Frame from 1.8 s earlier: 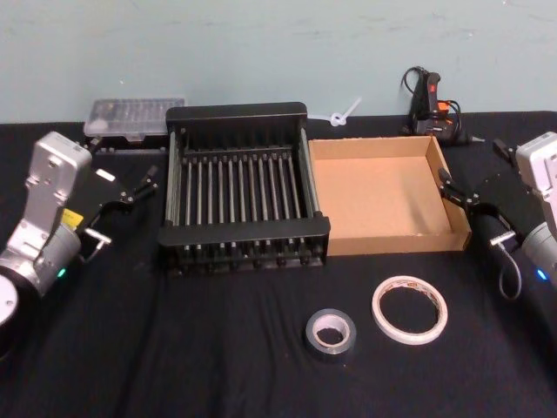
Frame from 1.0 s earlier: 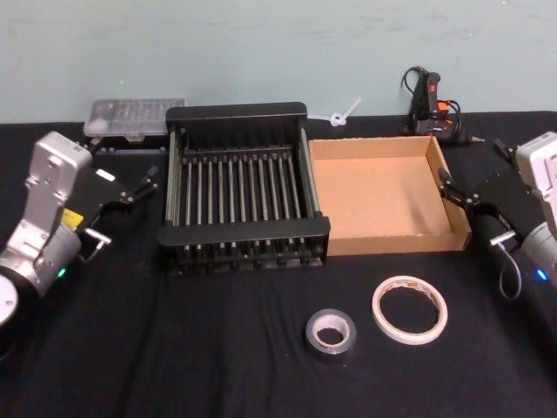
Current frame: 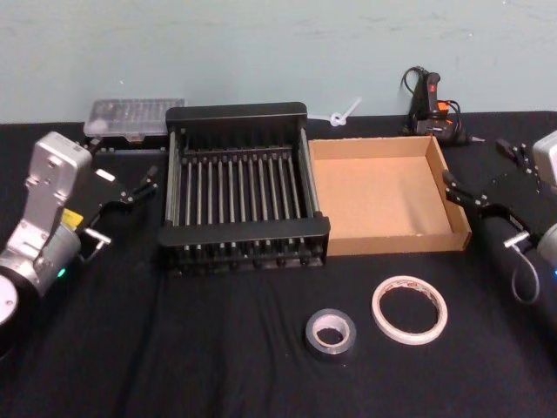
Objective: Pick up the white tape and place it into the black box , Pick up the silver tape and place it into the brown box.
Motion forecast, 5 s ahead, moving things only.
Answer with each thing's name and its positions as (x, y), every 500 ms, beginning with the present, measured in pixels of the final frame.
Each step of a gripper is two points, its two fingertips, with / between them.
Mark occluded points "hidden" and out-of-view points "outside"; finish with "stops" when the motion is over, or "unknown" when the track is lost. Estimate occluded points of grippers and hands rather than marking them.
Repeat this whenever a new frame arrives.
robot's right gripper: (445, 170)/(496, 143) (444, 202)/(490, 173) (428, 254)/(469, 224) (414, 287)/(452, 257) (408, 299)/(445, 269) (406, 304)/(442, 274) (405, 308)/(440, 278) (403, 310)/(438, 279) (401, 311)/(435, 280) stops

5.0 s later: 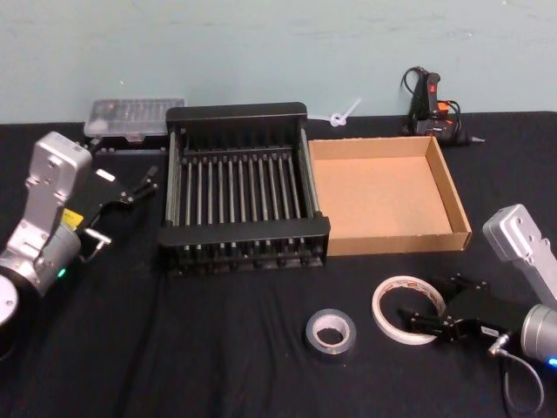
white tape roll: (410, 310) (406, 314) (407, 321) (407, 323) (405, 296) (383, 259) (347, 228) (312, 197) (290, 179) (276, 170) (274, 197)
robot's right gripper: (403, 308)/(433, 281) (411, 301)/(426, 288) (419, 297)/(423, 293) (419, 297)/(423, 293) (418, 278)/(422, 274) (408, 211)/(412, 207) (368, 174)/(373, 170) (326, 161)/(331, 157) (289, 146)/(293, 141) (284, 141)/(288, 136) (278, 146)/(291, 131)

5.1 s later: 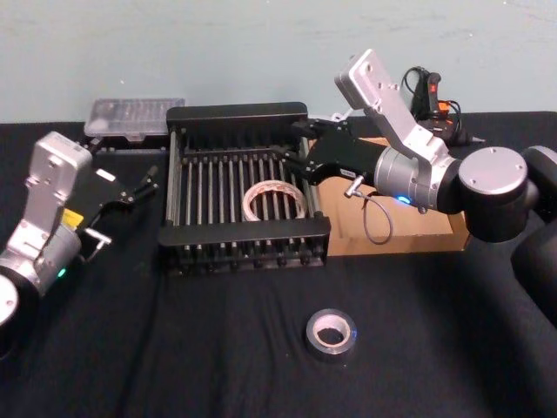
robot's right gripper: (276, 148)/(293, 129) (269, 157)/(301, 122) (290, 156)/(325, 119) (337, 196)/(372, 156) (341, 279)/(371, 236) (337, 316)/(363, 271) (329, 322)/(355, 278) (327, 325)/(352, 282) (326, 327)/(351, 284) (327, 323)/(349, 286) (334, 312)/(344, 295)

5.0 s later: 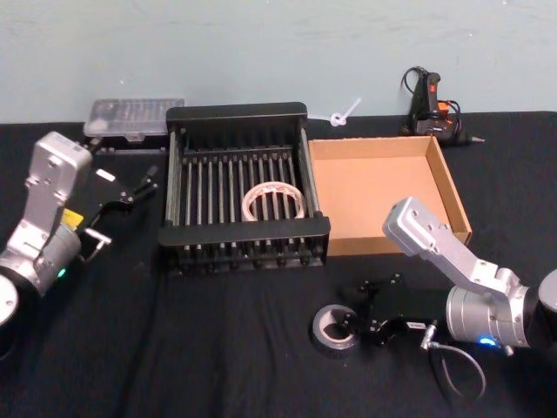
silver tape roll: (336, 331) (338, 329) (341, 315) (352, 277) (382, 206) (395, 183) (393, 192) (391, 203) stops
robot's right gripper: (334, 312)/(344, 295) (339, 307)/(343, 300) (339, 305)/(343, 298) (354, 257)/(359, 251) (395, 176)/(401, 172) (404, 165)/(410, 162) (402, 166)/(410, 161) (390, 172)/(418, 155) (385, 176)/(424, 151) (401, 140)/(448, 118) (407, 162)/(456, 137)

